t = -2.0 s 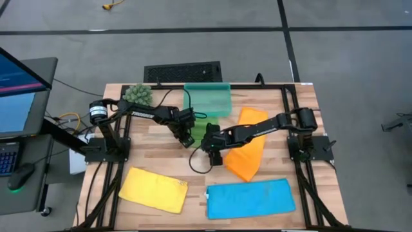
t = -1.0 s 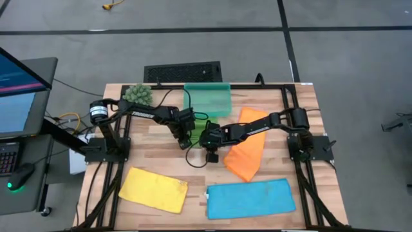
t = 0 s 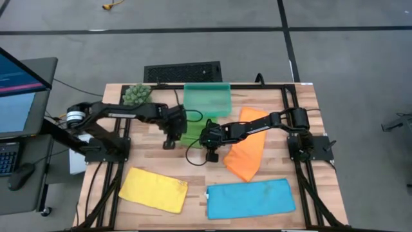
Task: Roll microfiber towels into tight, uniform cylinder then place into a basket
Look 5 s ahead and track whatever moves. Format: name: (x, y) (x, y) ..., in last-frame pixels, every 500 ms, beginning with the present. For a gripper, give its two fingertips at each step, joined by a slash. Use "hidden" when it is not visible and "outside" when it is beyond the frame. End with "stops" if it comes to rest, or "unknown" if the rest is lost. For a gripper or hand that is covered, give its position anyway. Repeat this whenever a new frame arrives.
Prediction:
green microfiber towel: (200, 132) (200, 132) (201, 132) (202, 133) (202, 133) (202, 134) (203, 134) (203, 136) (201, 141) stops
robot's left gripper: (180, 137)/(179, 141) (182, 142)/(181, 147) (187, 140)/(184, 147) (184, 147)/(182, 153) (187, 141)/(185, 147) (185, 143)/(183, 150) (186, 141)/(185, 147) (186, 145)/(186, 145) (181, 160)/(181, 160) (178, 156)/(178, 156) (183, 150)/(183, 150)
robot's right gripper: (207, 149)/(207, 149) (207, 149)/(207, 148) (205, 149)/(205, 149) (205, 150)/(205, 149) (205, 150)/(205, 149) (205, 150)/(205, 150) (205, 152)/(205, 152) (205, 157)/(205, 156) (203, 168)/(203, 168) stops

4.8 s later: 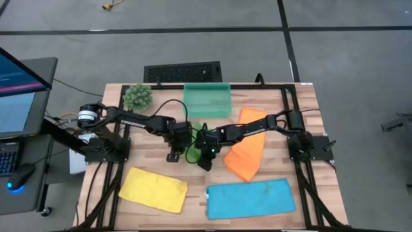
green microfiber towel: (198, 143) (199, 143) (200, 142) (201, 140) (201, 137) stops
robot's right gripper: (200, 168)/(200, 168) (204, 165)/(204, 165) (206, 160)/(206, 160) (204, 160)/(207, 156) (207, 154)/(210, 151) (209, 153)/(212, 150) (213, 148)/(215, 144) (215, 141)/(218, 137) (205, 152)/(206, 148) (205, 144)/(205, 144) (206, 150)/(206, 149)

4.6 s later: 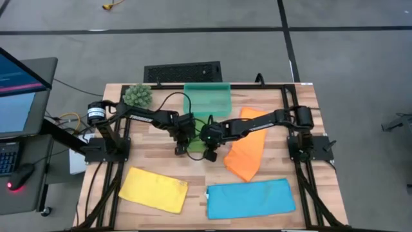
robot's left gripper: (186, 147)/(186, 147) (186, 146)/(186, 147) (187, 143)/(187, 148) (182, 138)/(181, 142) (180, 142)/(179, 146) (182, 142)/(182, 147) (187, 148)/(186, 153) (184, 149)/(183, 154) (184, 147)/(182, 153) (188, 145)/(188, 151) (189, 145)/(188, 151)

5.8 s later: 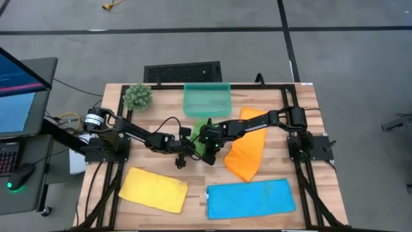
green microfiber towel: (205, 137) (206, 136) (206, 136) (206, 137) (207, 137) (207, 137) (208, 137) (208, 137) (208, 137) (205, 144) (198, 154)
robot's left gripper: (191, 146)/(191, 147) (190, 149)/(190, 150) (190, 149)/(190, 150) (190, 150)/(190, 150) (190, 150)/(190, 150) (190, 150)/(190, 150) (190, 150)/(190, 151) (190, 151)/(190, 151) (190, 151)/(189, 152) (186, 155)/(186, 155) (179, 163)/(179, 163)
robot's right gripper: (206, 156)/(206, 156) (206, 156)/(206, 156) (206, 158)/(207, 154) (211, 152)/(212, 147) (216, 157)/(216, 152) (210, 164)/(210, 159) (210, 165)/(209, 154) (210, 157)/(211, 147) (212, 158)/(213, 149) (209, 158)/(210, 157) (200, 175)/(201, 174)

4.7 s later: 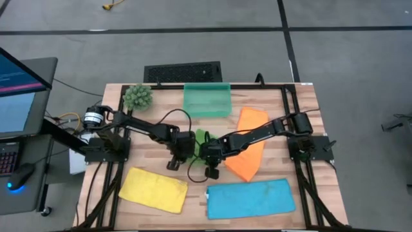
green microfiber towel: (203, 147) (194, 159) (194, 162) (194, 162) (194, 162) (196, 162) (198, 163) (200, 164) (202, 166) stops
robot's left gripper: (183, 162)/(183, 162) (178, 163)/(178, 163) (178, 167)/(178, 167) (181, 166)/(181, 166) (182, 164)/(181, 166) (186, 156)/(184, 159) (180, 148)/(179, 152) (181, 162)/(178, 166) (184, 171)/(182, 174) (188, 170)/(187, 172) (187, 168)/(186, 170)
robot's right gripper: (206, 165)/(206, 165) (199, 178)/(199, 177) (201, 178)/(201, 178) (203, 181)/(203, 180) (201, 182)/(204, 179) (202, 182)/(205, 180) (204, 182)/(205, 181) stops

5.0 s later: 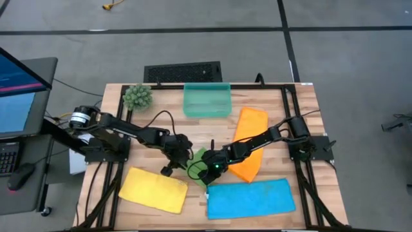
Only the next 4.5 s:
robot's right gripper: (206, 183)/(207, 183) (206, 183)/(206, 183) (203, 184)/(206, 182) (207, 179)/(210, 177) (208, 178)/(209, 175) (212, 178)/(212, 177) (210, 170)/(213, 165) (207, 179)/(208, 169) (201, 187)/(203, 177) (207, 178)/(209, 168)

